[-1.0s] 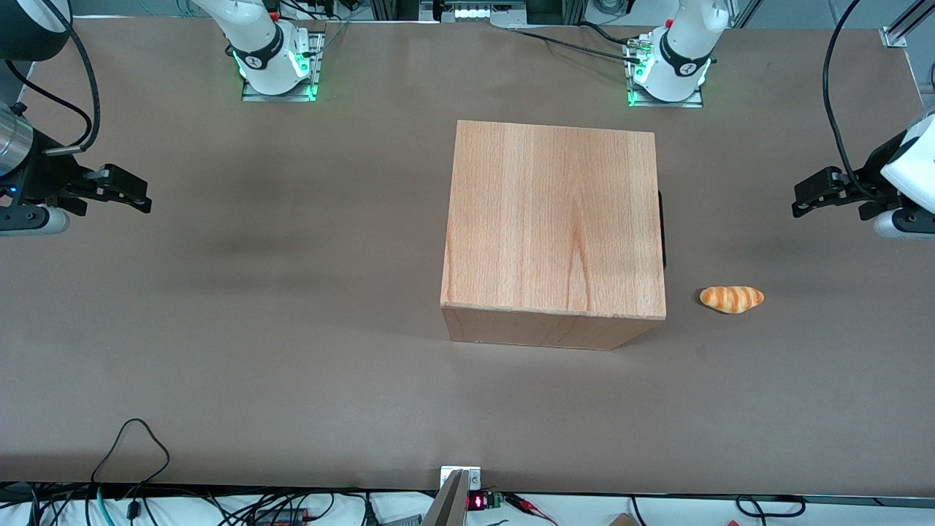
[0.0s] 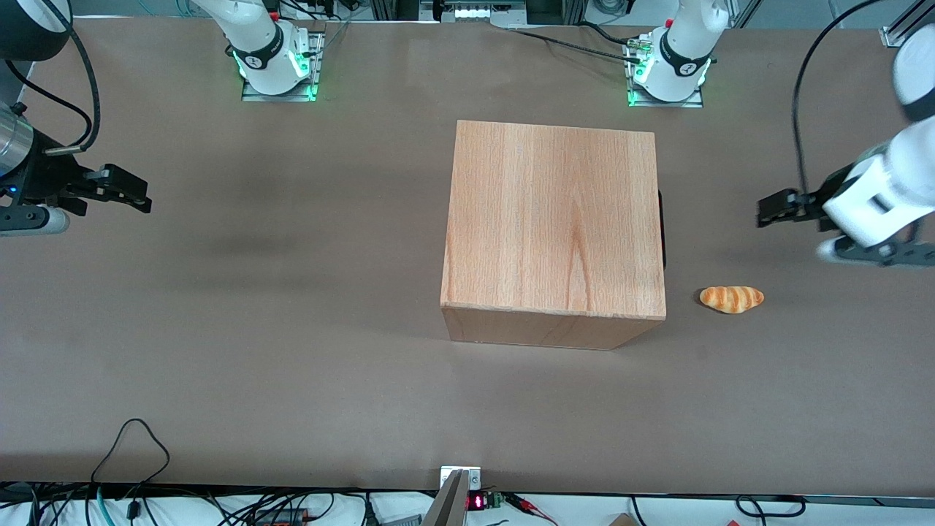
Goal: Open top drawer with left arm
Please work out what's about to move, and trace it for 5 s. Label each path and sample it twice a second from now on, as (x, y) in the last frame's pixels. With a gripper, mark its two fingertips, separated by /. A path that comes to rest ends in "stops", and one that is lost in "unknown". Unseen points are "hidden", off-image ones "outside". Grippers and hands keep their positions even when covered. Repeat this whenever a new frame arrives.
wooden top drawer with black handle: (579, 238) (579, 238) (579, 238) (579, 238) (579, 238) (579, 238) (594, 239) (626, 241) (657, 241) (683, 243) (702, 243)
right gripper: (757, 222)/(760, 205) (697, 244)/(700, 235) (681, 240)/(685, 234) (665, 236)/(670, 233) (658, 237)/(662, 235) (659, 242)/(663, 240) (673, 248)/(678, 247) (707, 255)/(711, 253) (739, 257)/(744, 256) (767, 260)/(771, 259) (788, 262)/(792, 259)

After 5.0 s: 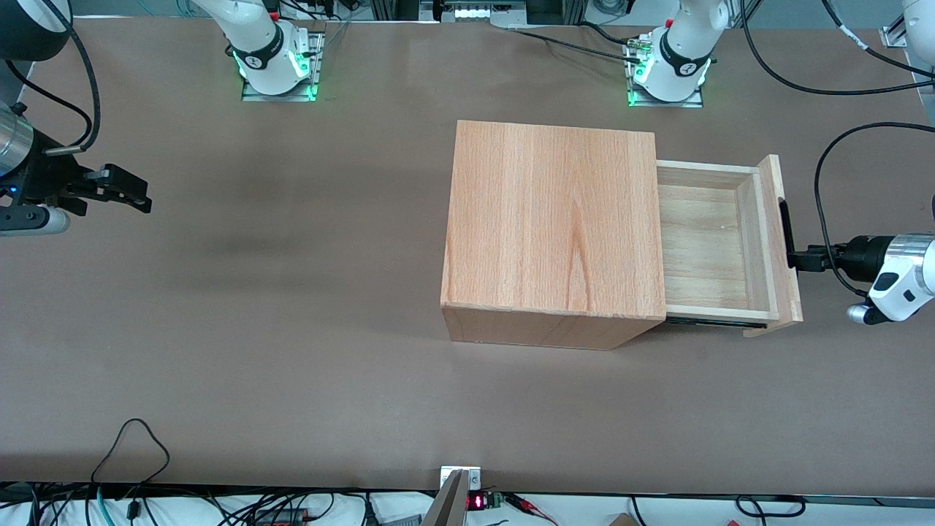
right gripper: (787, 262)/(792, 259) (795, 263)/(799, 260) (799, 266)/(803, 264) (808, 272)/(812, 270) (814, 260)/(818, 257) (815, 233)/(826, 223) (796, 209)/(808, 194) (787, 189)/(795, 171) (792, 191)/(799, 170) (797, 199)/(802, 177) (799, 199)/(805, 177)

